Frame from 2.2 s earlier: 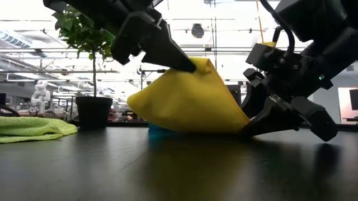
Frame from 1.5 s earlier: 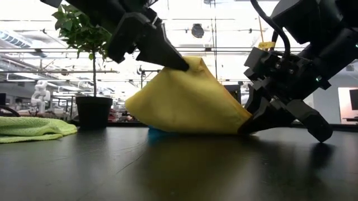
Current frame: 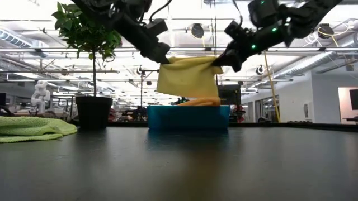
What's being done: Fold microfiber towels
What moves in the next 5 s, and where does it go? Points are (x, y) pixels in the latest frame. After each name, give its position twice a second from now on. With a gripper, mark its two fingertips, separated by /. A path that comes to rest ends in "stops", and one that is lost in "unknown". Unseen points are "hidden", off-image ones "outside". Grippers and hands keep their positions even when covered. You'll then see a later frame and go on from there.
yellow microfiber towel: (188, 78) (189, 84) (190, 91) (191, 87) (187, 89) (187, 93) (188, 98) stops
left gripper: (168, 63)/(169, 62) (168, 72)/(170, 70) (169, 80)/(171, 79) (169, 77)/(172, 75) (167, 78)/(169, 76) (167, 84)/(169, 83) (167, 94)/(169, 93) (165, 103)/(164, 102) (166, 95)/(164, 94) (168, 78)/(169, 76) (177, 81)/(180, 79)
right gripper: (212, 65)/(213, 63) (210, 72)/(212, 70) (209, 78)/(211, 77) (209, 73)/(210, 71) (206, 77)/(208, 75) (206, 82)/(208, 80) (207, 92)/(209, 90) (211, 98)/(214, 98) (211, 93)/(213, 92) (207, 82)/(206, 80) (205, 86)/(203, 83)

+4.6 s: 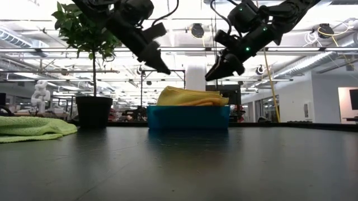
yellow microfiber towel: (190, 99) (190, 99) (190, 101) (190, 103) (190, 103) (190, 106) (189, 107) stops
left gripper: (169, 74)/(170, 72) (180, 83)/(182, 80) (177, 94)/(180, 92) (175, 100)/(178, 98) (176, 89)/(178, 87) (174, 106)/(177, 104) (169, 109)/(172, 108) (169, 103)/(172, 101) (173, 64)/(176, 61) (164, 34)/(167, 28) (121, 90)/(124, 87)
right gripper: (206, 80)/(205, 77) (205, 87)/(203, 84) (204, 97)/(205, 95) (205, 101)/(206, 99) (206, 90)/(205, 88) (204, 104)/(206, 102) (207, 108)/(209, 106) (206, 98)/(207, 96) (214, 69)/(213, 66) (228, 59)/(226, 55) (241, 60)/(239, 55)

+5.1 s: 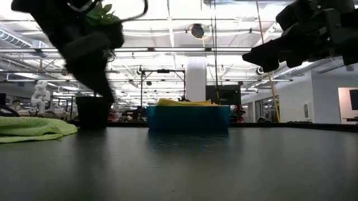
green microfiber towel: (29, 129) (29, 129) (29, 129) (33, 130) (35, 130) (34, 130) (45, 126) (74, 117) (98, 109) (101, 109) (103, 110)
left gripper: (111, 103)/(114, 101) (59, 114)/(62, 113) (56, 121)/(61, 119) (60, 130)/(65, 128) (86, 103)/(91, 100) (59, 119)/(63, 118) (60, 116)/(63, 115) (101, 83)/(104, 82) (135, 58)/(137, 55) (137, 59)/(139, 56) (139, 60)/(141, 57)
right gripper: (244, 60)/(242, 56) (244, 60)/(243, 56) (245, 64)/(243, 60) (244, 63)/(242, 59) (242, 53)/(240, 49) (242, 54)/(240, 50) (235, 56)/(235, 51) (220, 58)/(221, 51) (203, 59)/(206, 51) (182, 58)/(185, 52) (162, 56)/(164, 52)

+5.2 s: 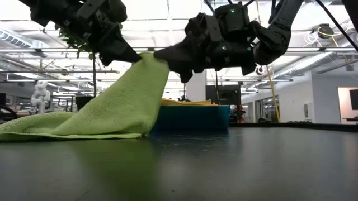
green microfiber towel: (105, 110) (106, 110) (124, 120) (127, 123) (134, 124) (144, 123) (151, 110) (173, 83) (158, 87) (176, 102) (181, 109)
left gripper: (139, 60)/(142, 58) (139, 58)/(141, 55) (138, 80)/(140, 76) (139, 115)/(152, 112) (151, 128)/(162, 126) (165, 120)/(168, 118) (159, 70)/(161, 68) (136, 3)/(139, 1) (128, 6)/(130, 4) (127, 57)/(129, 55) (125, 81)/(127, 78)
right gripper: (154, 56)/(156, 52) (157, 63)/(157, 60) (208, 75)/(205, 71) (225, 94)/(222, 90) (232, 102)/(229, 98) (232, 100)/(229, 95) (232, 70)/(230, 67) (240, 4)/(239, 2) (244, 16)/(244, 13) (239, 60)/(238, 57) (240, 76)/(238, 73)

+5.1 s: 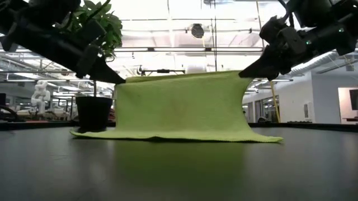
green microfiber towel: (181, 109) (188, 113) (189, 118) (189, 125) (188, 129) (187, 130) (187, 130) (184, 130) (178, 132) (175, 133) (173, 134)
left gripper: (124, 83)/(126, 81) (125, 94)/(127, 92) (122, 101)/(123, 98) (117, 106)/(119, 102) (108, 111)/(110, 107) (113, 104)/(115, 101) (139, 113)/(144, 110) (153, 129)/(161, 126) (144, 130)/(152, 126) (144, 124)/(150, 119) (144, 121)/(149, 117)
right gripper: (240, 77)/(238, 74) (247, 77)/(245, 74) (254, 86)/(251, 79) (260, 96)/(256, 85) (262, 102)/(260, 88) (250, 100)/(249, 92) (235, 111)/(233, 108) (230, 124)/(227, 121) (233, 124)/(230, 121) (227, 127)/(224, 124) (224, 123)/(221, 120)

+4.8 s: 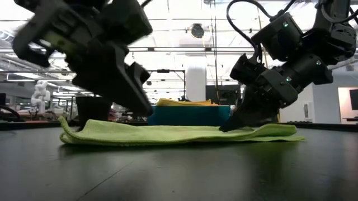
left gripper: (148, 117)/(153, 112) (138, 128)/(143, 125) (143, 125)/(147, 122) (169, 98)/(172, 94) (177, 92)/(180, 89) (182, 88)/(185, 85) (177, 90)/(180, 86) (169, 85)/(172, 79) (161, 80)/(164, 73) (153, 75)/(157, 66) (141, 64)/(144, 56)
right gripper: (223, 132)/(219, 129) (225, 110)/(223, 107) (238, 108)/(234, 104) (225, 97)/(223, 95) (218, 101)/(215, 98) (214, 102)/(211, 99) (222, 95)/(220, 91) (220, 96)/(218, 91) (219, 97)/(216, 91) (217, 98)/(215, 92) (218, 85)/(214, 76)

